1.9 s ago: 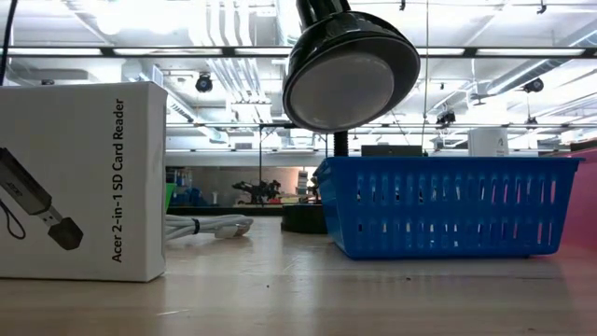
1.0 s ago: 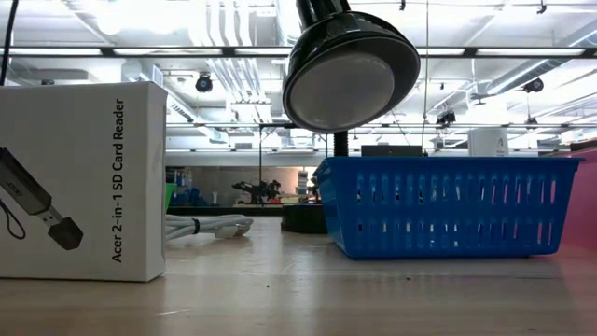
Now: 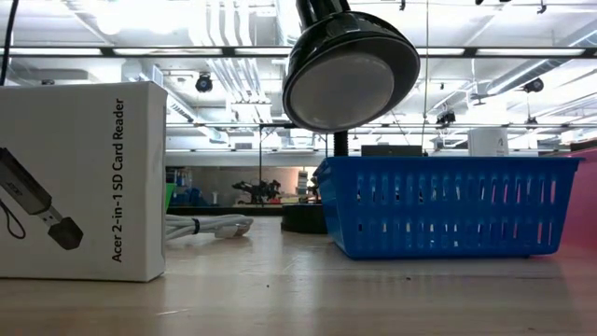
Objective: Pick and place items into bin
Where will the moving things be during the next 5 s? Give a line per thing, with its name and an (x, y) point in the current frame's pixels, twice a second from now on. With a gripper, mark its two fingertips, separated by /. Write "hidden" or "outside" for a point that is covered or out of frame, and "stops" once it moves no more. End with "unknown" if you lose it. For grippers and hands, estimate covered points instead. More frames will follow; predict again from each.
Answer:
black coiled cable: hidden hidden hidden hidden hidden (393, 19) (410, 27) (440, 41) (480, 60) (521, 76) (555, 91)
robot's right gripper: outside outside outside outside (335, 14)/(335, 14) (367, 18)/(367, 18) (405, 26)/(405, 26) (438, 59)/(438, 59) (485, 84)/(485, 84) (539, 93)/(539, 94) outside

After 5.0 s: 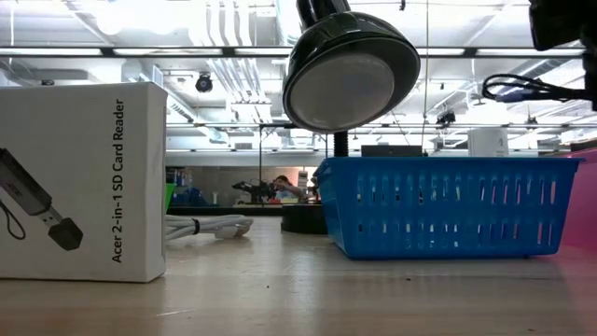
robot's left gripper: outside outside outside outside outside outside outside outside outside (229, 6)/(229, 0) (229, 44)/(232, 35)
robot's right gripper: outside outside outside outside outside (487, 108)/(486, 107) (478, 95)/(478, 94) (501, 75)/(493, 75) (464, 12)/(457, 12) outside (456, 7)/(454, 6)

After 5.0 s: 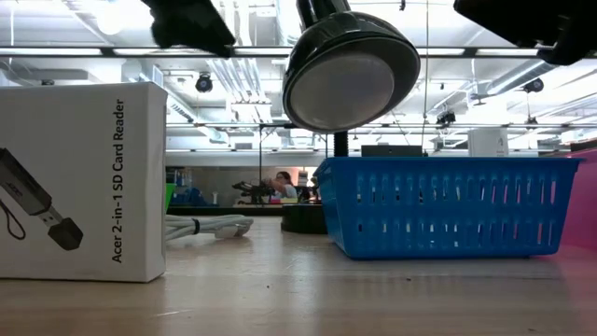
white coiled cable: (198, 228) (198, 228) (198, 228) (198, 228) (198, 228) (198, 228) (197, 228) (196, 227) (183, 210) (166, 189) (170, 124)
robot's left gripper: (226, 48)/(230, 39) (199, 106)/(210, 90) (203, 141)/(216, 127) (197, 164)/(212, 151) (192, 188)/(209, 179) (179, 213)/(194, 207) (176, 229)/(187, 227) (173, 233)/(180, 232) (162, 228)/(163, 228) (155, 181)/(155, 181) (154, 127)/(154, 127)
robot's right gripper: (456, 7)/(454, 5) (456, 7)/(454, 5) (456, 9)/(453, 8) (454, 19)/(452, 17) (453, 22)/(451, 20) (453, 23)/(451, 21) stops

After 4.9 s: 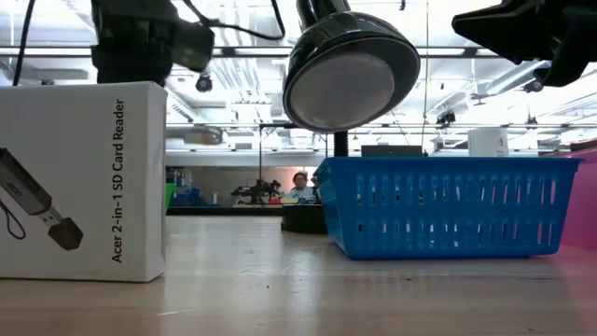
white coiled cable: (167, 136) (182, 73) (227, 21) (229, 4) hidden hidden hidden hidden hidden hidden hidden
robot's left gripper: (152, 137)/(152, 137) (175, 79)/(176, 79) (222, 32)/(221, 32) (241, 0)/outside outside outside outside outside stops
robot's right gripper: (453, 27)/(451, 24) (453, 27)/(451, 24) (453, 26)/(451, 24) outside outside outside outside outside outside outside outside

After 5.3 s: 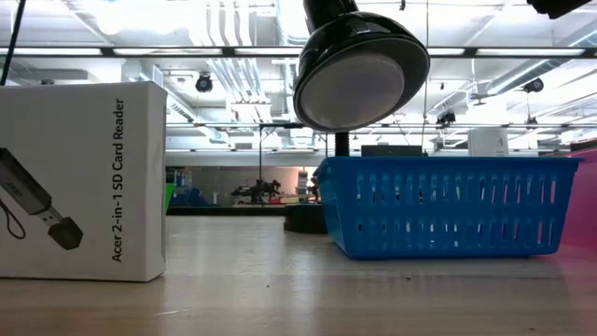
white coiled cable: hidden hidden hidden hidden (404, 38) (445, 70) (492, 105) (544, 128) (586, 133) hidden hidden
robot's right gripper: outside outside outside outside outside/(403, 0) (433, 55)/(432, 55) (470, 89)/(470, 90) (522, 120)/(522, 120) (592, 131)/(591, 132) outside outside

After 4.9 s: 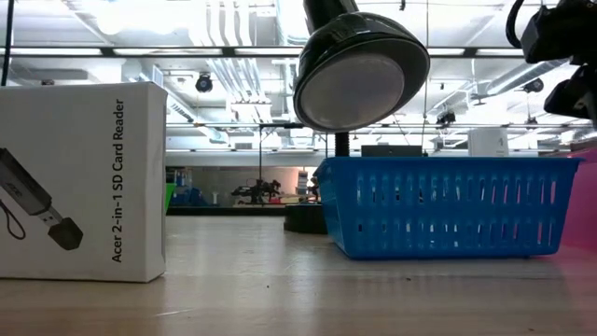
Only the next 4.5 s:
robot's left gripper: outside outside outside (209, 12)/(205, 8) (168, 9)/outside outside outside outside outside outside
robot's right gripper: outside (581, 108)/(561, 123) (485, 66)/(470, 73) (473, 25)/(460, 29) (473, 13)/(463, 14) (472, 12)/(462, 11) (472, 13)/(462, 11) (472, 16)/(462, 14) (472, 17)/(462, 14) (472, 21)/(462, 18)

